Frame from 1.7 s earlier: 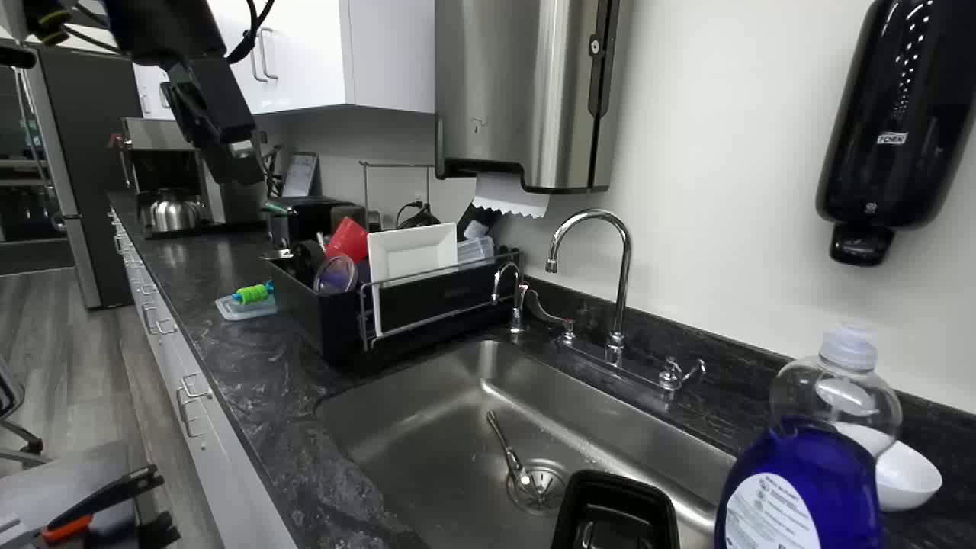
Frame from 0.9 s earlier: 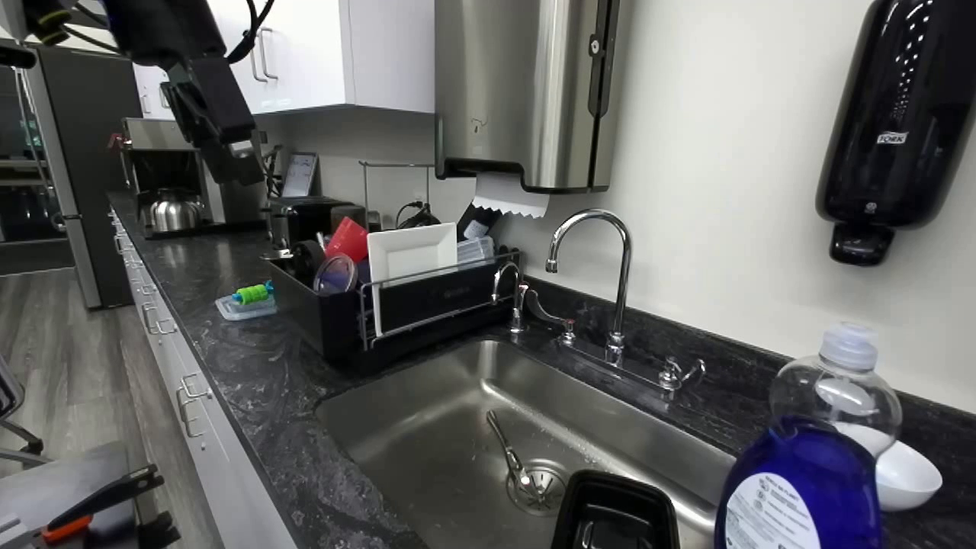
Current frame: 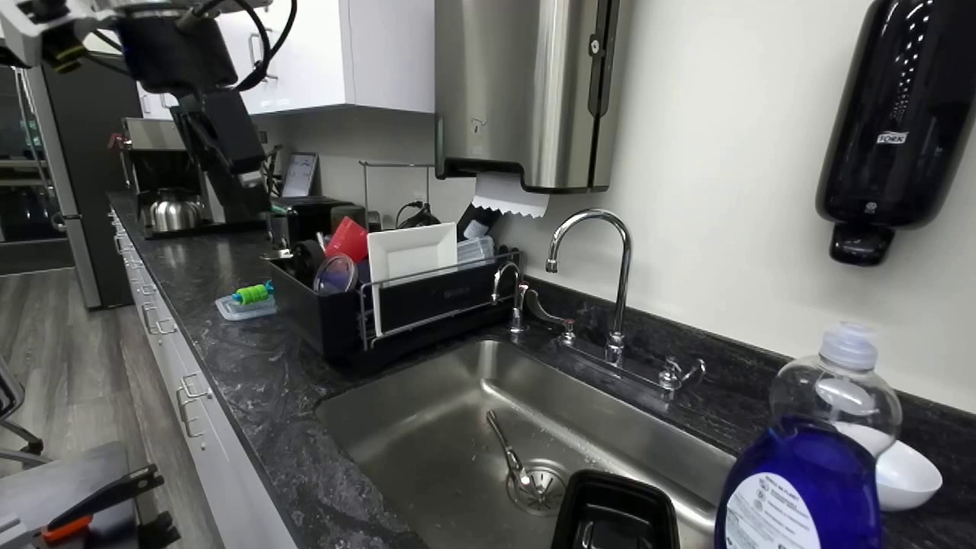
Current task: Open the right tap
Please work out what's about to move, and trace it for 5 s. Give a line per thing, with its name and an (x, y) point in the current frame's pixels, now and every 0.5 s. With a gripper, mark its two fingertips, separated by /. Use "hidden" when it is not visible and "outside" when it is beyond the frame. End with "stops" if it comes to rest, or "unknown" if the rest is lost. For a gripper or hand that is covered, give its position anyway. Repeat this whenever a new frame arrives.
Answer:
gripper: (265, 208)/(235, 203) (316, 240)/(281, 229) (379, 285)/(339, 271) (443, 296)/(399, 285) (499, 314)/(450, 305) (552, 314)/(500, 308) (575, 313)/(517, 307) (613, 309)/(548, 305) (641, 305)/(573, 302) stops

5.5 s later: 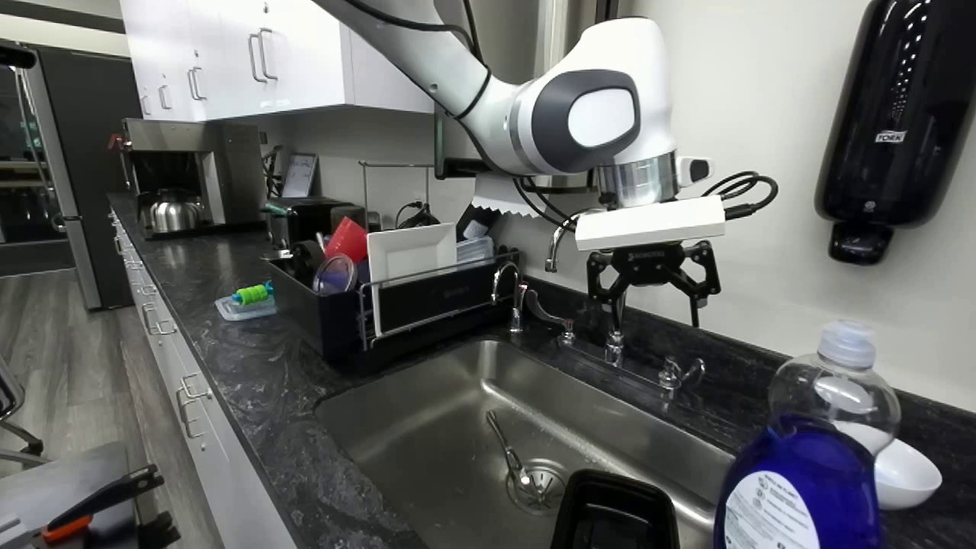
gripper: (693, 321)/(623, 326) (711, 329)/(643, 337) (724, 337)/(657, 346) (719, 350)/(654, 357) (724, 357)/(659, 364) (716, 370)/(653, 376) (707, 366)/(646, 370) (701, 365)/(640, 368) (700, 365)/(639, 368) (693, 365)/(633, 367) (680, 362)/(619, 363)

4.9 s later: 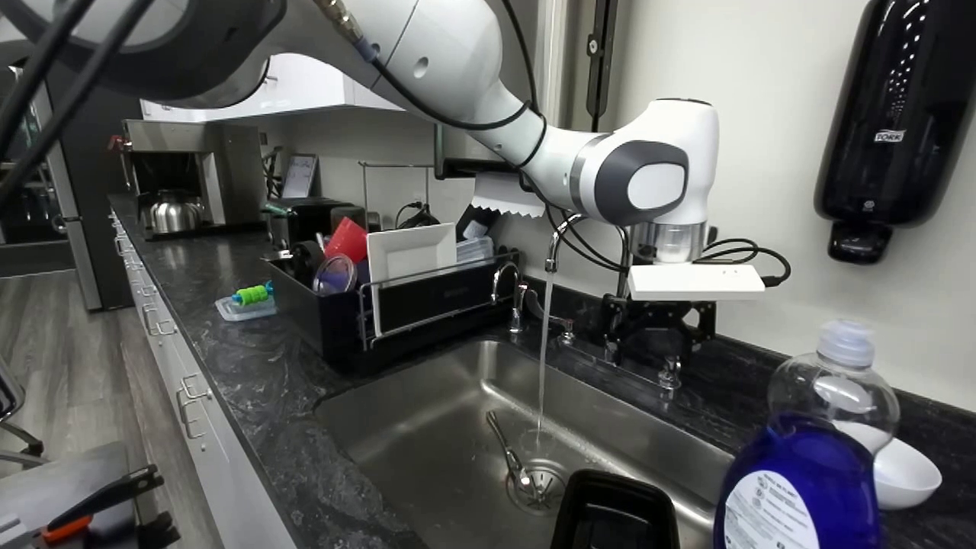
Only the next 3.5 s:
gripper: (683, 363)/(622, 364) (676, 361)/(615, 361) (669, 361)/(609, 361) (665, 362)/(605, 361) (683, 353)/(617, 349) (693, 318)/(622, 314) (691, 290)/(617, 288) (678, 251)/(602, 253)

